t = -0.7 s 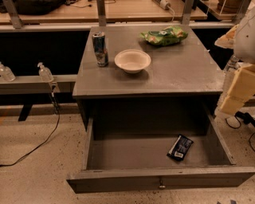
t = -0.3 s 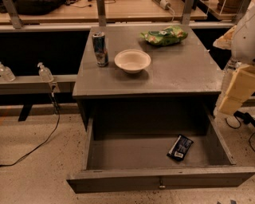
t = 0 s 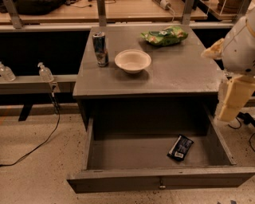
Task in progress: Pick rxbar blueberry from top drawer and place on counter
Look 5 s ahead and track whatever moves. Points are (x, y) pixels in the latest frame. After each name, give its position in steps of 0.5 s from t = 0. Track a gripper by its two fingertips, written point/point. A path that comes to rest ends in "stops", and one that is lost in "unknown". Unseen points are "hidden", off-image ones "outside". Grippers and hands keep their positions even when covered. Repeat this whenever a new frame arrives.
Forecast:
robot gripper with yellow fingers: (202, 55)/(219, 124) (189, 65)/(222, 130) (186, 69)/(224, 133) (187, 74)/(226, 136) (185, 82)/(227, 138) (182, 87)/(225, 139) (167, 96)/(209, 141) (149, 106)/(191, 144) (144, 118)/(187, 150) (148, 127)/(191, 155) (153, 128)/(195, 156)

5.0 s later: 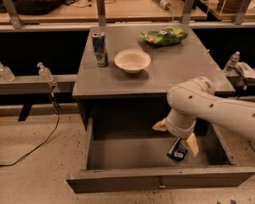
dark blue rxbar snack bar: (180, 148) (180, 148) (180, 148) (180, 148) (179, 147) (188, 137) (197, 126) (202, 113) (200, 95) (188, 77) (177, 64)
robot gripper with yellow fingers: (153, 128)/(195, 156) (154, 130)/(196, 157) (160, 136)/(195, 158) (167, 141)/(192, 157) (171, 144)/(186, 153) (178, 133)/(195, 144) (186, 121)/(203, 134) (191, 107)/(209, 121) (190, 87)/(210, 102) (179, 70)/(197, 84) (168, 57)/(186, 71)

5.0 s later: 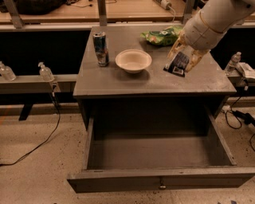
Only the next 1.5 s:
dark blue rxbar snack bar: (177, 64) (173, 66) (168, 67) (165, 69)
robot gripper with yellow fingers: (168, 57)/(186, 71) (164, 56)/(182, 71) (160, 55)/(177, 71) (158, 55)/(175, 71)

